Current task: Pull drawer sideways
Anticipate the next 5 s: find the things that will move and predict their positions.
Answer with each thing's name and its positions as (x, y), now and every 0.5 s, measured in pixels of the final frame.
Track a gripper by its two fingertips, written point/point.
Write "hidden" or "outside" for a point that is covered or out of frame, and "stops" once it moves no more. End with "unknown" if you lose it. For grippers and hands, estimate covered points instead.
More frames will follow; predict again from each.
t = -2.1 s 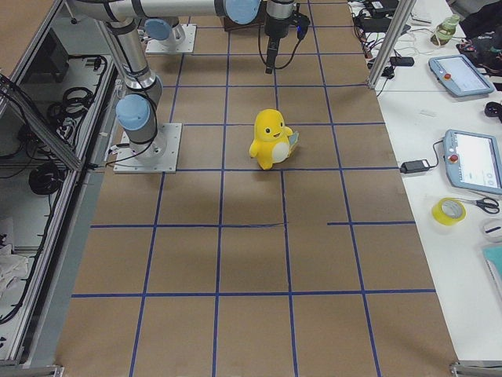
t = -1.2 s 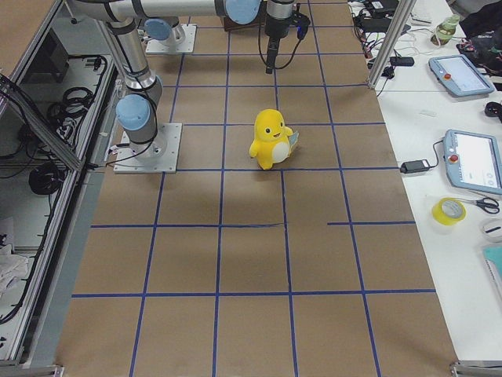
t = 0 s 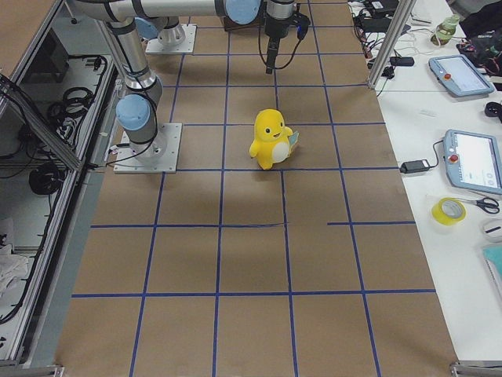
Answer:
robot's left gripper: (264, 3)/(264, 22) outside/(262, 18) outside/(264, 11) outside/(264, 9) outside/(264, 8) outside/(265, 4) outside/(266, 6) outside/(267, 4) outside/(266, 3) outside/(263, 4) outside/(261, 3)

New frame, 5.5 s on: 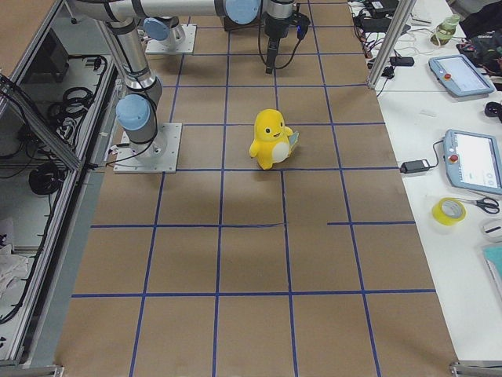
robot's left gripper: outside/(261, 1) outside outside outside/(261, 2) (263, 0)/(263, 4) (264, 3)/(264, 6) (265, 4)/(265, 8) (266, 6)/(266, 10) (268, 7)/(268, 11) stops

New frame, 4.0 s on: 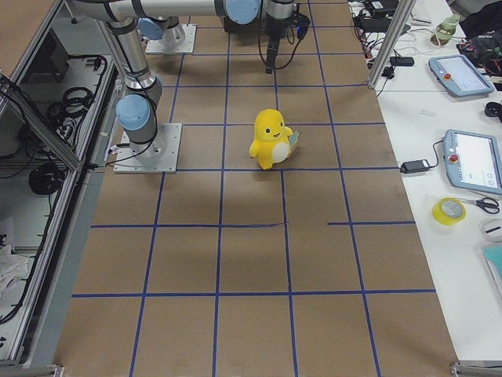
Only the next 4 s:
robot's left gripper: (268, 7)/(268, 11) (268, 8)/(268, 12) (269, 10)/(269, 13) (270, 10)/(270, 13) (269, 4)/(269, 16) outside/(267, 19) outside/(267, 3) outside outside

